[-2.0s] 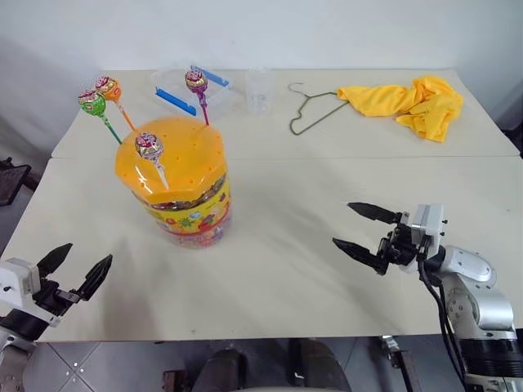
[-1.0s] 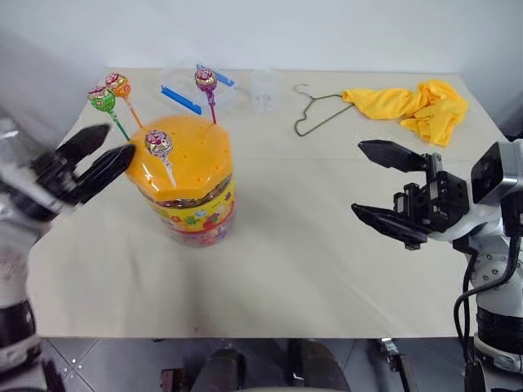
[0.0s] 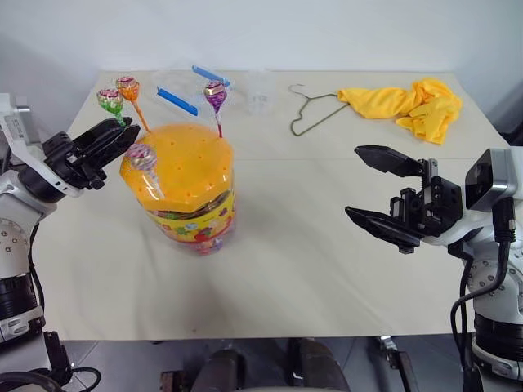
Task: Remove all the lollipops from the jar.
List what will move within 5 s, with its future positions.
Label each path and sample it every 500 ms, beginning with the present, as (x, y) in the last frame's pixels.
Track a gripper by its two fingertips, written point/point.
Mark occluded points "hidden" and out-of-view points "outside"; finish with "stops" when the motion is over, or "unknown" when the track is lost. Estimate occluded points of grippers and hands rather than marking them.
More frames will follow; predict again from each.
green lollipop: (114, 112) (108, 105) (44, 200) (26, 265) (49, 264) (56, 266) (57, 267) (58, 266) (58, 266) (56, 268) (52, 271)
orange lollipop: (132, 100) (132, 99) (129, 100) (135, 98) (138, 98) (132, 99) (118, 87) (75, 67) (65, 216) (75, 260) (108, 238)
white lollipop: (145, 167) (143, 167) (139, 168) (145, 167) (148, 166) (142, 168) (138, 168) (136, 167) (138, 167) (136, 168) (131, 170)
left gripper: (132, 118)/(140, 126) (126, 117)/(131, 121) (57, 209)/(61, 210) (25, 272)/(29, 273) outside (98, 102)/(119, 130) (136, 86)/(145, 100) (96, 70)/(100, 73) (79, 217)/(83, 218) (48, 249)/(60, 254) (8, 201)/(32, 217)
right gripper: (355, 149)/(345, 208) (351, 151)/(342, 210) (337, 163)/(334, 226) (331, 166)/(333, 233) (345, 154)/(345, 219) (359, 122)/(355, 189) (358, 122)/(351, 189) (354, 129)/(349, 196) (324, 163)/(330, 227) (317, 170)/(324, 230) (317, 151)/(318, 202)

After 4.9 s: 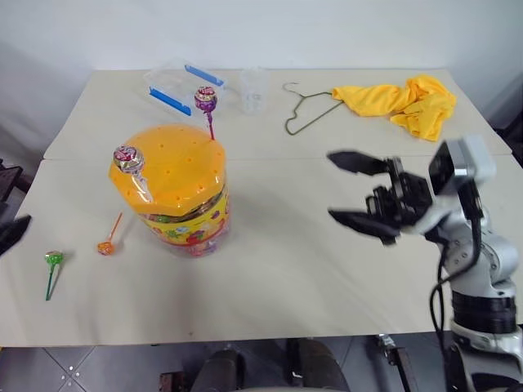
green lollipop: (52, 270) (49, 274) (45, 277) (43, 278) hidden hidden (51, 273) (44, 278) (42, 280) hidden (53, 272)
orange lollipop: (109, 238) (105, 240) (102, 242) (101, 242) (103, 242) (104, 241) (106, 239) (101, 242) (99, 243) (102, 242) (106, 240)
purple lollipop: (207, 109) (208, 105) (209, 101) (277, 108) (373, 204) hidden hidden (387, 225) (390, 226) stops
white lollipop: (132, 170) (126, 173) (121, 176) (119, 176) (119, 175) (121, 174) (125, 172) (115, 174) (156, 96) (316, 125) (422, 212)
candy jar with orange lid: (172, 189) (169, 190) (166, 191) (164, 192) (165, 191) (167, 191) (169, 190) (164, 192) (160, 192) (161, 190) (165, 189)
left gripper: (7, 203)/(31, 216) (12, 194)/(37, 218) (17, 185)/(42, 221) (56, 194)/(73, 237) (111, 221)/(120, 275) (97, 226)/(110, 276) (64, 226)/(84, 267) (53, 222)/(76, 260) (72, 206)/(93, 251) (119, 219)/(133, 272) (147, 237)/(158, 291)
right gripper: (327, 155)/(328, 211) (277, 135)/(277, 169) (227, 115)/(225, 128) (273, 114)/(270, 118) (372, 202)/(371, 207) (305, 199)/(303, 222) (195, 174)/(191, 220) (132, 167)/(128, 203) (157, 101)/(152, 114) (309, 130)/(305, 135) (421, 212)/(418, 216)

